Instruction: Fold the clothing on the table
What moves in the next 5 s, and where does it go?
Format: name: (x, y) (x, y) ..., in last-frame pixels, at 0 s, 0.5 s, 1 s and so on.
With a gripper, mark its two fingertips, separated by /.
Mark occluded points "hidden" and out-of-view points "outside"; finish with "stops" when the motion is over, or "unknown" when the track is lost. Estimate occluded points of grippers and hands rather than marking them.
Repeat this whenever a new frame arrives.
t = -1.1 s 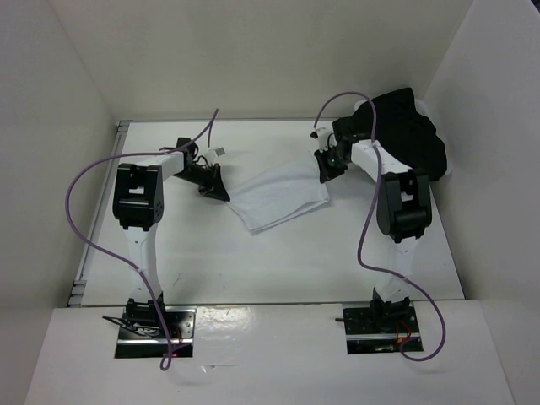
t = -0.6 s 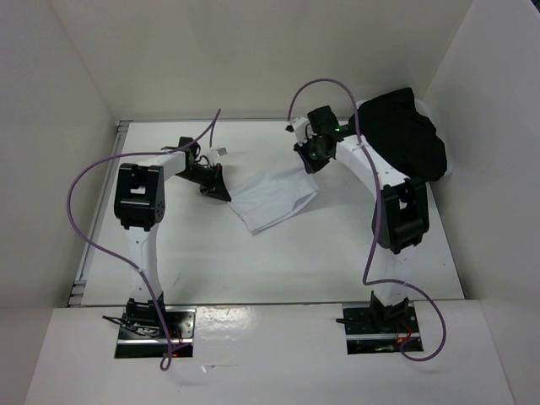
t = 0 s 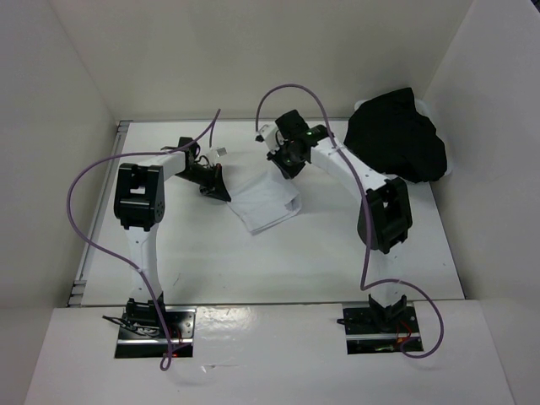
white cloth garment: (266, 201) (261, 208) (258, 212) (256, 214) (254, 213) (253, 212) stops
robot's left gripper: (230, 200)/(230, 200) (230, 200)/(230, 200) (230, 200)/(230, 200) (230, 200)/(230, 200) (229, 200)/(229, 200) (229, 201)/(229, 201) (194, 189)/(202, 187) (224, 167)/(230, 169) (243, 184)/(246, 184) (242, 201)/(244, 197) (235, 183)/(237, 180)
robot's right gripper: (286, 177)/(286, 176) (265, 195)/(265, 194) (251, 205)/(251, 204) (247, 221)/(247, 220) (234, 208)/(235, 206) (241, 230)/(244, 217) (272, 198)/(279, 181) (326, 199)/(339, 186) stops

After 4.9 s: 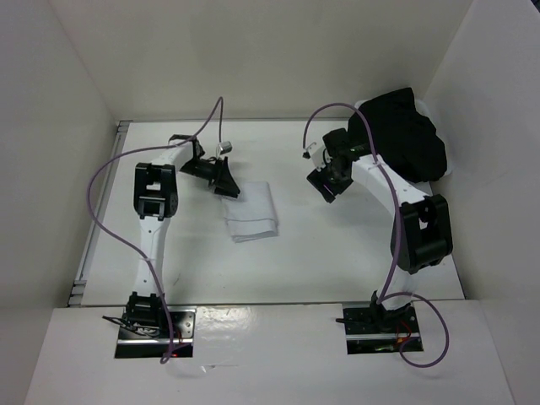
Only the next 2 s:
robot's left gripper: (238, 195)/(240, 191) (175, 136)/(189, 143) (129, 206)/(152, 200) (121, 201)/(146, 196) (123, 201)/(147, 196)
robot's right gripper: (327, 200)/(340, 188) (337, 196)/(355, 185) (395, 201)/(423, 205) stops

